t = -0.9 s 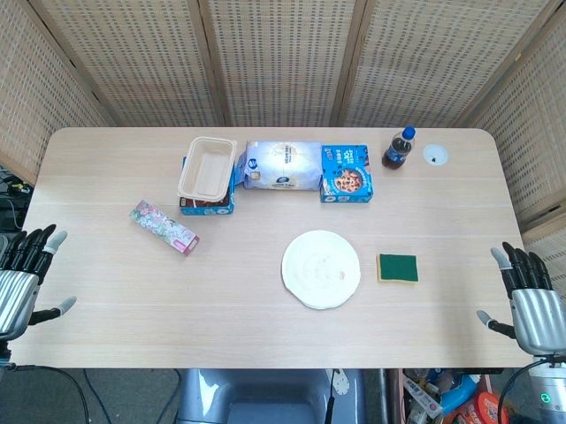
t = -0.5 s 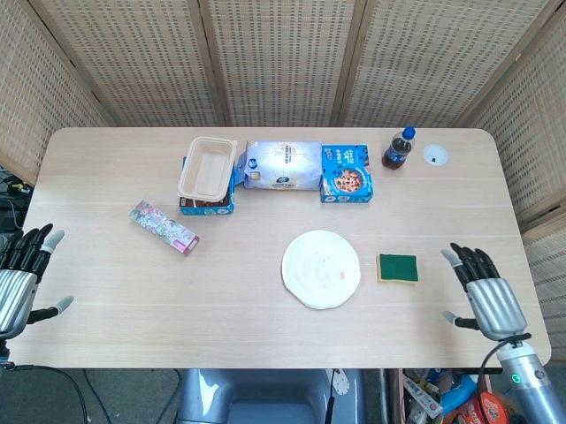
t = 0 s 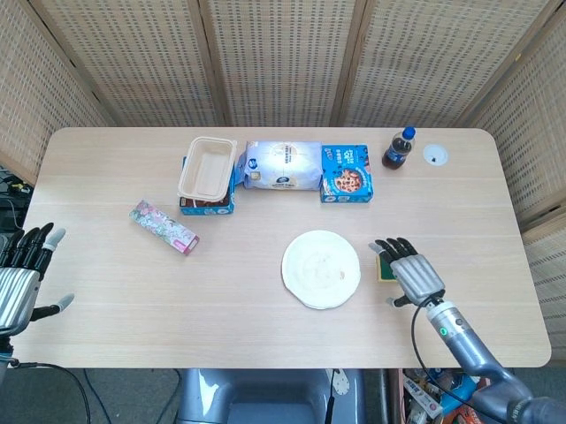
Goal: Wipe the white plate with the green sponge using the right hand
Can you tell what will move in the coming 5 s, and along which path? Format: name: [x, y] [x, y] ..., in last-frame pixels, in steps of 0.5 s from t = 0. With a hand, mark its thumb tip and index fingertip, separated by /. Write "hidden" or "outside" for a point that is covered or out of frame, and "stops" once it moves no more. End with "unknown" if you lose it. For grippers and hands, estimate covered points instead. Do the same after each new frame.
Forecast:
green and yellow sponge: [397, 269] [397, 269] [396, 268] [389, 264] [352, 263] [321, 268] [321, 272] [329, 274] [332, 272] [333, 269] [337, 267]
left robot hand: [73, 296]/[64, 230] [74, 295]/[65, 229] [75, 295]/[68, 229] [76, 296]/[70, 229] [79, 294]/[72, 229] [79, 292]/[73, 227] [79, 293]/[74, 227] [81, 294]/[76, 229] [82, 295]/[77, 230] stops
right robot hand: [388, 300]/[370, 245] [385, 292]/[366, 243] [392, 284]/[376, 238] [387, 279]/[375, 241] [347, 277]/[338, 243] [313, 280]/[307, 247] [313, 284]/[307, 252] [322, 285]/[316, 252] [325, 283]/[319, 251] [324, 279]/[321, 247] [326, 275]/[326, 245]

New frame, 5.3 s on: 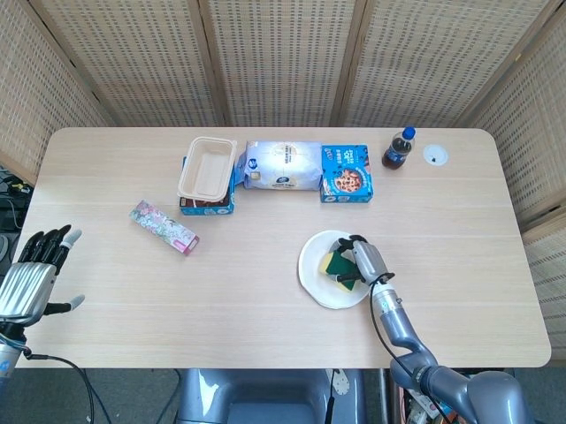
green and yellow sponge: [341, 269] [341, 266] [345, 270] [348, 273] [345, 264] [354, 259] [371, 261] [368, 262] [379, 253] [394, 247] hidden
right robot hand: [330, 276]/[332, 247] [330, 274]/[332, 244] [334, 278]/[335, 248] [337, 281]/[338, 251] [335, 274]/[335, 243] [346, 271]/[340, 241] [366, 270]/[355, 240] [366, 268]/[352, 238] [378, 259]/[363, 233] [392, 255]/[379, 227] [396, 252]/[385, 225]

